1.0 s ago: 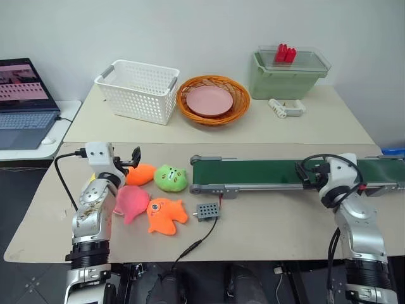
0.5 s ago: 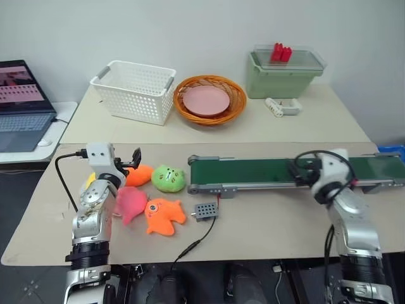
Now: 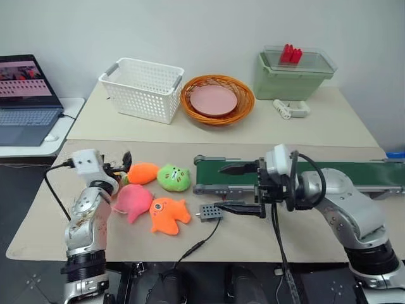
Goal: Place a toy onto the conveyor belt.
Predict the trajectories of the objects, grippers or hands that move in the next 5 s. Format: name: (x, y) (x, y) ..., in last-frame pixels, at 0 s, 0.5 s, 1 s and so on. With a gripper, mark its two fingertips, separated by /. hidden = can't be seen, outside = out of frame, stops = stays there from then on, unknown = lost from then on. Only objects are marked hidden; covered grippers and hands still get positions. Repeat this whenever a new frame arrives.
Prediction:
yellow plush bee toy: (106, 182) (110, 181) (114, 179) (119, 168) (116, 165) (117, 165) (118, 164) (119, 164) (144, 112) (202, 150) (222, 166)
left gripper: (128, 152)/(103, 156) (112, 161)/(95, 169) (107, 174)/(99, 177) (114, 170)/(110, 172) (108, 172)/(104, 173) (112, 170)/(108, 171) (116, 170)/(111, 170) (119, 169)/(115, 168) (142, 123)/(135, 120) (194, 150)/(191, 153) (207, 157)/(203, 166)
right gripper: (218, 171)/(214, 205) (217, 174)/(213, 206) (218, 177)/(215, 207) (222, 176)/(217, 205) (226, 174)/(219, 201) (228, 171)/(220, 199) (230, 167)/(222, 196) (232, 164)/(223, 193) (233, 165)/(224, 191) (254, 161)/(243, 186) (264, 161)/(252, 186)

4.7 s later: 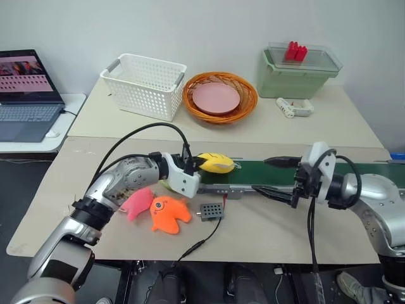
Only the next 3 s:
yellow plush bee toy: (215, 163) (227, 167) (240, 171) (257, 174) (292, 174) (328, 175) (348, 175)
left gripper: (207, 160)/(204, 165) (207, 155)/(202, 167) (207, 150)/(201, 169) (204, 146)/(197, 170) (160, 153)/(144, 169) (117, 159)/(91, 169) (94, 163)/(66, 170)
right gripper: (263, 161)/(251, 187) (265, 160)/(253, 186) (267, 159)/(254, 185) (268, 158)/(255, 184) (265, 158)/(259, 177) (261, 158)/(262, 170) (273, 154)/(277, 163)

